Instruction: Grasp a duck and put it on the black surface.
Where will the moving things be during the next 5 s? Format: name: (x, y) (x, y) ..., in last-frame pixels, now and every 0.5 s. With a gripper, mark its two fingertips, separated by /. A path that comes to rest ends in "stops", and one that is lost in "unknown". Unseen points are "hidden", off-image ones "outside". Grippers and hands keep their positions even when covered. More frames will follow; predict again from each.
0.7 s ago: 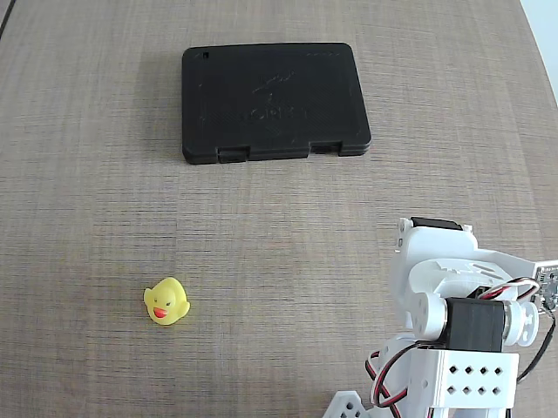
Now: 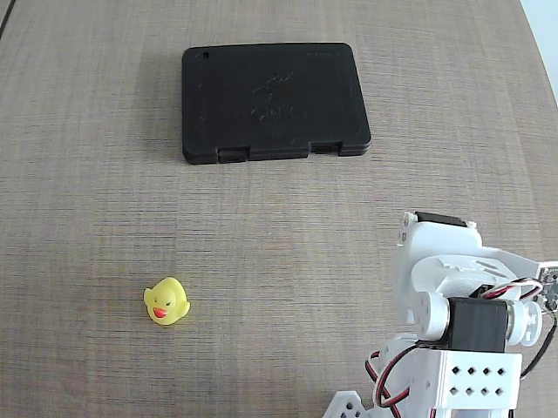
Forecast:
yellow rubber duck: (167, 301) (167, 301) (167, 301) (167, 302) (169, 304) (170, 305) (170, 305) (173, 307) (181, 311) (222, 227) (279, 107)
gripper: (417, 236)/(417, 235) (352, 147)/(352, 146) (233, 235)/(212, 210) (216, 295)/(181, 267) (201, 313)/(163, 287) (207, 321)/(170, 297) (201, 317)/(164, 292) (196, 325)/(161, 304) (182, 317)/(173, 312) (203, 252)/(195, 245) (282, 106)/(279, 96)

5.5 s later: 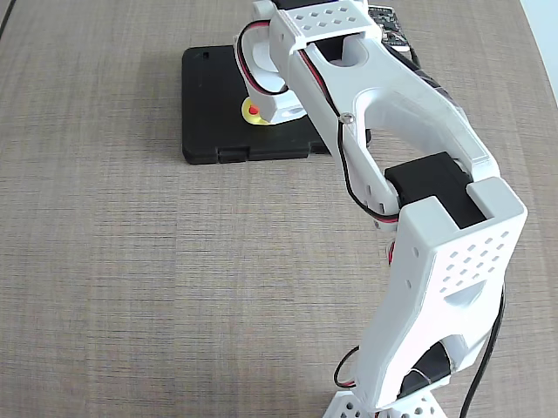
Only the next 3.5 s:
yellow rubber duck: (261, 106) (256, 91) (252, 86) (249, 81) stops
gripper: (270, 112)/(267, 103) (270, 100)/(264, 79) (341, 88)/(338, 68) (442, 177)/(442, 177) (426, 219)/(427, 219) (419, 236)/(419, 236) (406, 235)/(406, 234) (405, 235)/(405, 235)

